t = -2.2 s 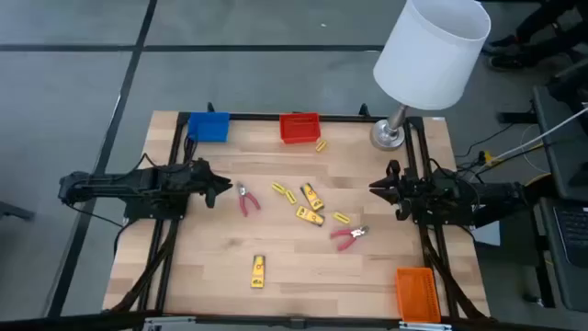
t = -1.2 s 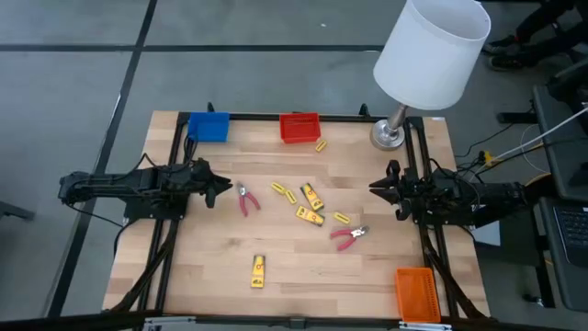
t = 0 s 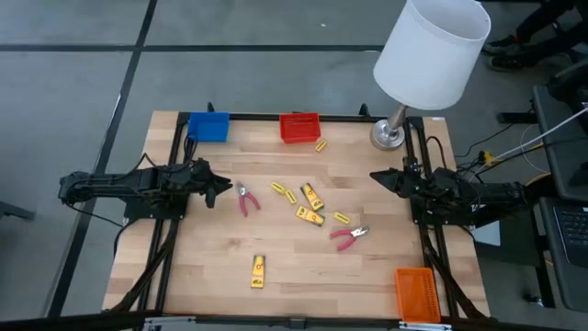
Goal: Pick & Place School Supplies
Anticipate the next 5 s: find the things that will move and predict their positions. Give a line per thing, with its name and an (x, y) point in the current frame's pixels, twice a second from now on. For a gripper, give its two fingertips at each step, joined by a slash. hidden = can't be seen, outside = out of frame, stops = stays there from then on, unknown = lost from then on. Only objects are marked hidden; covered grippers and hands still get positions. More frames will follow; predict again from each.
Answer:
robot's left gripper: (231, 182)/(233, 185) (230, 178)/(232, 182) (235, 174)/(236, 176) (236, 166)/(235, 169) (220, 134)/(217, 137) (256, 133)/(259, 139) (251, 149)/(252, 156) (232, 196)/(232, 202) (234, 206)/(235, 212) (230, 210)/(231, 215) (224, 202)/(225, 208)
robot's right gripper: (371, 175)/(370, 174) (374, 164)/(373, 164) (374, 163)/(373, 164) (384, 160)/(382, 159) (409, 158)/(405, 156) (409, 158)/(405, 154) (353, 157)/(352, 151) (337, 189)/(337, 185) (311, 196)/(316, 193) (304, 193)/(315, 186) (303, 196)/(315, 190)

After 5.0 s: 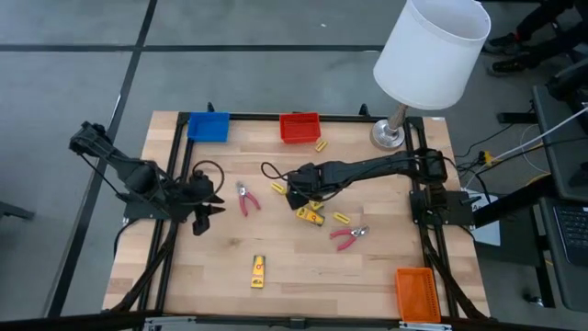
yellow glue pack: (312, 196) (312, 196) (312, 196) (312, 196) (311, 191) (307, 180) (304, 168) (301, 161) hidden hidden hidden
robot's left gripper: (224, 202)/(225, 208) (222, 201)/(223, 207) (222, 202)/(223, 208) (222, 202)/(223, 208) (222, 202)/(223, 208) (222, 203)/(223, 208) (222, 201)/(223, 206) (224, 193)/(226, 199) (229, 185)/(232, 189) (243, 188)/(246, 192) (244, 189)/(248, 192)
robot's right gripper: (303, 196)/(315, 190) (303, 198)/(314, 192) (305, 196)/(315, 189) (305, 197)/(316, 190) (305, 199)/(315, 193) (307, 199)/(314, 195) (299, 188)/(306, 183) (296, 141)/(302, 136) (303, 125)/(306, 118) (302, 131)/(303, 123) (299, 124)/(300, 114)

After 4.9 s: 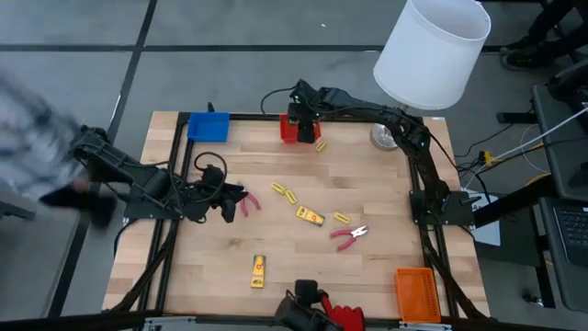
yellow glue pack: (311, 216) (311, 216) (311, 216) (311, 216) (311, 216) (311, 216) (310, 215) (310, 214) (309, 197) (308, 158) (307, 119)
robot's left gripper: (244, 189)/(248, 192) (245, 189)/(248, 193) (240, 188)/(243, 193) (233, 195)/(234, 200) (230, 193)/(231, 199) (231, 194)/(232, 199) (231, 195)/(232, 200) (231, 195)/(232, 200) (231, 190)/(232, 195) (230, 183)/(232, 188) (233, 179)/(236, 183)
robot's right gripper: (299, 126)/(300, 116) (300, 132)/(303, 121) (289, 197)/(292, 186) (301, 213)/(308, 203) (303, 220)/(309, 209) (305, 221)/(310, 210) (304, 217)/(310, 206) (305, 212)/(310, 204) (294, 198)/(300, 190) (289, 141)/(293, 132) (302, 121)/(304, 112)

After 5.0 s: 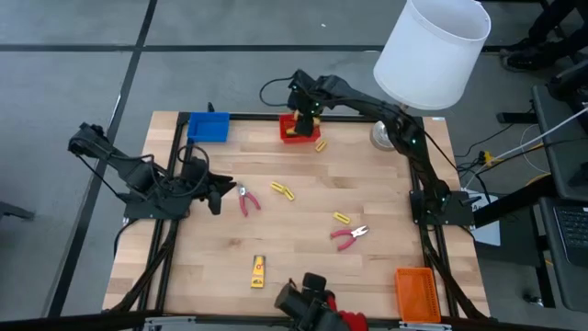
yellow glue pack: (307, 119) (303, 126) (298, 134) stops
robot's left gripper: (233, 179)/(236, 183) (242, 183)/(245, 187) (242, 184)/(245, 188) (229, 191)/(232, 196) (215, 209)/(216, 214) (222, 261)/(222, 268) (240, 267)/(244, 272) (252, 264)/(259, 268) (255, 267)/(262, 271) (251, 265)/(258, 269) (248, 265)/(255, 270)
robot's right gripper: (302, 121)/(304, 112) (296, 121)/(299, 112) (295, 127)/(299, 117) (285, 202)/(288, 192) (264, 239)/(271, 228) (291, 282)/(295, 269) (293, 292)/(302, 281) (296, 295)/(306, 284) (300, 300)/(310, 290) stops

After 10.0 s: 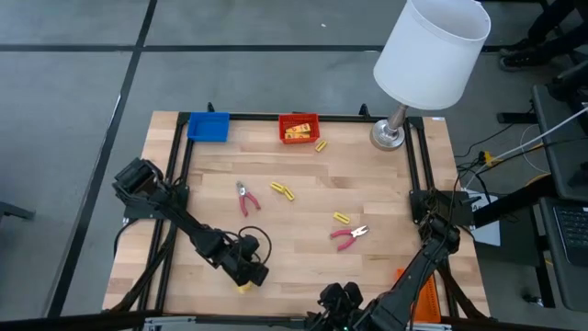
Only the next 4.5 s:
yellow glue pack: (250, 278) (248, 282) (246, 280) (245, 279) hidden hidden hidden hidden (294, 123) (296, 120)
robot's left gripper: (252, 265)/(262, 272) (251, 268)/(260, 276) (243, 270)/(248, 283) (242, 276)/(248, 288) (241, 274)/(246, 287) (243, 266)/(247, 274) (269, 219)/(274, 227) (286, 152)/(291, 158) (293, 127)/(298, 131) (295, 116)/(300, 122)
robot's right gripper: (308, 312)/(318, 302) (308, 312)/(318, 301) (308, 311)/(318, 301) (308, 309)/(318, 299) (308, 309)/(319, 299) (308, 309)/(319, 299) (307, 308)/(318, 298) (307, 296)/(318, 288) (304, 279)/(317, 275) (303, 274)/(315, 270)

